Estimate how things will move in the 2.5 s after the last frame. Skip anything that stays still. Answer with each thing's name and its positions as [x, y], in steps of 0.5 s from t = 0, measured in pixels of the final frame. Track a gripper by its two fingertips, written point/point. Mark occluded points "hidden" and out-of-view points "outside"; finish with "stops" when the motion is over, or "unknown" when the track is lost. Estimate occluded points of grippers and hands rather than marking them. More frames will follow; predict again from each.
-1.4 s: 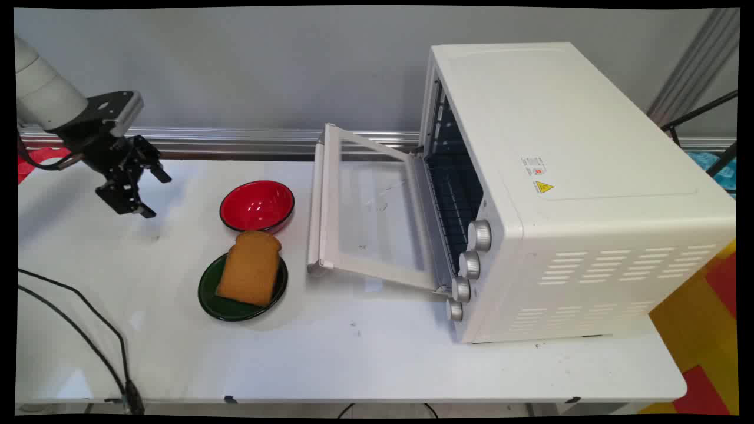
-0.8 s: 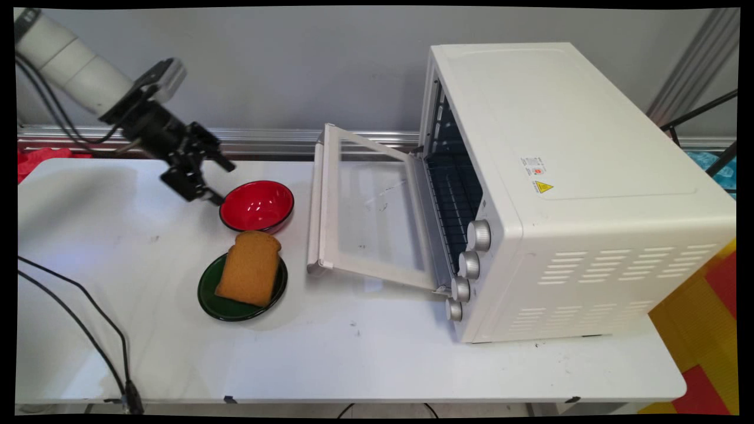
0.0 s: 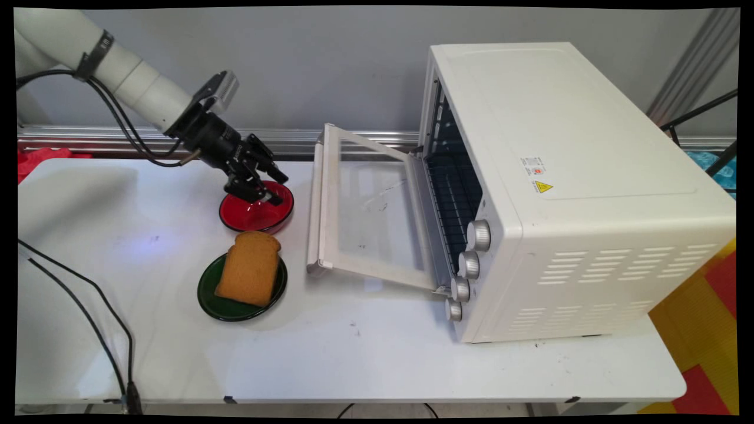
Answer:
white oven door with glass window: [372, 210] [372, 210] [372, 210] [374, 206] [384, 197] [405, 180]
black robot gripper: [278, 201]/[285, 180] [285, 202]/[287, 197] [303, 212]/[305, 207] [314, 208]/[316, 203] [330, 192]/[332, 187] [352, 160]/[355, 155]

